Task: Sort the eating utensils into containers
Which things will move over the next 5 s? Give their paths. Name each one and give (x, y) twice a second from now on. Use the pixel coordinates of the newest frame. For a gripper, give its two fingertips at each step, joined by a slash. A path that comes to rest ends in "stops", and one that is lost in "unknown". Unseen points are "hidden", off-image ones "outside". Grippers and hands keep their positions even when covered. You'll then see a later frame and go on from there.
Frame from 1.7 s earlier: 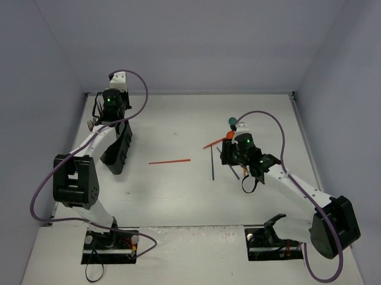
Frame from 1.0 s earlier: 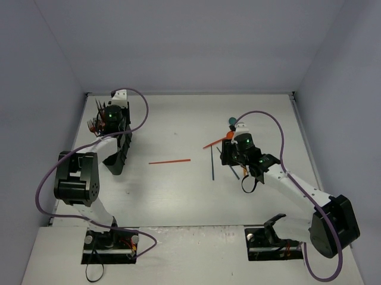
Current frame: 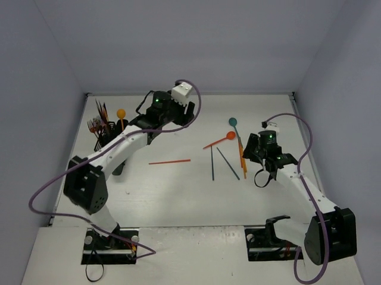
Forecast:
teal spoon: (236, 132) (236, 132) (236, 132) (237, 130) (230, 121) (200, 128) (198, 130) (185, 128) (155, 121) hidden hidden
robot's left gripper: (183, 109)/(194, 116) (182, 124)/(193, 130) (153, 137)/(168, 142) (151, 145)/(165, 149) (162, 130)/(176, 133) (174, 115)/(187, 116) (182, 115)/(186, 115) (176, 113)/(177, 113) (117, 94)/(119, 94) (110, 98)/(112, 98) (109, 93)/(111, 94)
robot's right gripper: (245, 152)/(254, 154) (242, 144)/(249, 145) (233, 127)/(239, 127) (235, 129)/(237, 129) (226, 108)/(228, 108) (194, 127)/(196, 126) (191, 129)/(193, 128) (185, 134)/(197, 124) (200, 140)/(217, 132) (208, 143)/(225, 138) (211, 143)/(227, 138)

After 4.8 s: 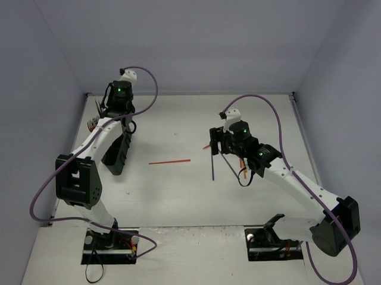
orange spoon: (220, 140) (220, 140) (220, 140) (220, 140) (220, 140) (220, 140) (205, 134) (186, 132) (172, 135) (171, 141) (171, 146)
robot's left gripper: (110, 96)/(112, 96) (102, 83)/(105, 83) (110, 101)/(112, 101) (100, 102)/(117, 103) (114, 120)/(135, 121) (125, 140)/(144, 142) (126, 140)/(144, 142) (133, 137)/(150, 139) (145, 127)/(160, 128) (153, 128)/(164, 129) (161, 131)/(164, 131)
robot's right gripper: (210, 143)/(227, 138) (210, 144)/(226, 139) (211, 147)/(226, 142) (211, 143)/(225, 142) (213, 140)/(226, 143) (215, 138)/(225, 142) (211, 131)/(212, 132) (179, 133)/(181, 132) (168, 139)/(169, 137) (167, 145)/(169, 143) (167, 145)/(169, 144)

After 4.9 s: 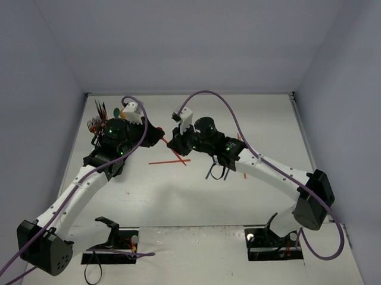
orange spoon: (171, 146) hidden hidden hidden hidden (119, 124) stops
orange chopstick: (170, 162) (170, 162) (170, 162) (170, 162) (170, 162) (170, 162) (170, 162) (170, 163) (161, 161) (151, 159) (149, 158)
robot's left gripper: (161, 131)/(163, 131) (149, 127)/(152, 127) (112, 100)/(115, 101) (111, 97)/(114, 97) (105, 102)/(121, 103) (102, 127)/(124, 124) (118, 164)/(137, 161) (121, 169)/(139, 166) (126, 168)/(143, 163) (131, 159)/(143, 153) (136, 151)/(142, 148)
robot's right gripper: (167, 145)/(169, 143) (167, 151)/(177, 141) (189, 146)/(201, 138) (194, 150)/(206, 142) (194, 154)/(205, 146) (180, 160)/(188, 152) (179, 166)/(185, 159) (180, 165)/(181, 163) (172, 171)/(173, 170) (161, 170)/(162, 168) (159, 169)/(160, 167)

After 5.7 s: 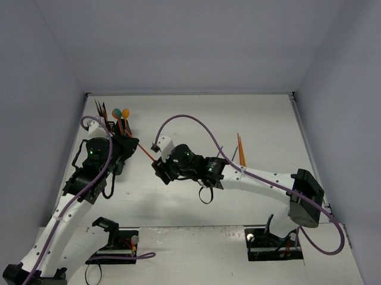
orange chopstick: (142, 148) (110, 148) (107, 137) (104, 148) (109, 145) (109, 145) hidden hidden hidden hidden (110, 146)
blue chopstick: (214, 163) (214, 163) (214, 163) (214, 163) (215, 163) (205, 163) (179, 162) (168, 161) (160, 154) (139, 148) hidden
robot's left gripper: (135, 139)/(136, 138) (102, 139)/(104, 138) (90, 132)/(92, 131) (89, 139)/(97, 133) (88, 140)/(106, 132) (116, 149)/(131, 144) (136, 152)/(151, 149) (149, 149)/(163, 146) (163, 146)/(165, 145) (135, 135)/(137, 134) (98, 124)/(101, 124)
robot's right gripper: (156, 173)/(164, 163) (170, 168)/(181, 157) (185, 163)/(196, 155) (195, 157)/(208, 153) (209, 162)/(218, 163) (211, 165)/(215, 165) (188, 170)/(190, 170) (169, 163)/(170, 161) (168, 164)/(170, 163) (174, 165)/(191, 155) (202, 156)/(221, 152)

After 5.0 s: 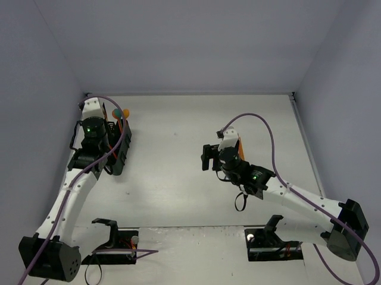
blue chopstick: (231, 163) (231, 163) (231, 163) (211, 163) (186, 162) (169, 158) (160, 153) (133, 141) (121, 140) hidden hidden
robot's left gripper: (98, 124)/(101, 124) (101, 133)/(108, 132) (92, 129)/(111, 123) (115, 144)/(132, 139) (140, 150)/(156, 147) (152, 149)/(167, 146) (167, 146)/(168, 145) (142, 136)/(144, 136) (102, 122)/(104, 121) (102, 132)/(109, 131) (93, 131)/(110, 127)
robot's right gripper: (202, 156)/(221, 152) (210, 156)/(228, 155) (222, 167)/(234, 168) (225, 169)/(228, 170) (195, 174)/(197, 174) (174, 169)/(176, 168) (172, 168)/(175, 166) (175, 171)/(192, 159) (200, 162)/(219, 155) (215, 158)/(234, 156) (228, 163)/(243, 165)

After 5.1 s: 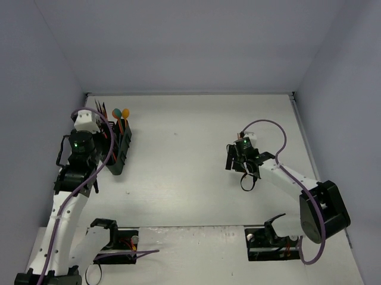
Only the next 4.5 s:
orange chopstick: (240, 151) (240, 151) hidden hidden (172, 161) (155, 156) (145, 152) (127, 140) (115, 133) (117, 145)
robot's left gripper: (98, 138)/(114, 135) (107, 150)/(122, 147) (109, 151)/(124, 147) (120, 152)/(134, 148) (143, 154)/(158, 151) (150, 148)/(153, 147) (145, 144)/(147, 143) (109, 128)/(111, 127) (104, 129)/(108, 128) (96, 130)/(112, 127)
robot's right gripper: (229, 166)/(243, 168) (230, 170)/(243, 172) (230, 162)/(242, 164) (216, 163)/(218, 163) (172, 171)/(173, 170) (163, 171)/(164, 169) (162, 175)/(172, 167) (197, 166)/(210, 161) (213, 164)/(227, 162) (231, 171)/(246, 173)

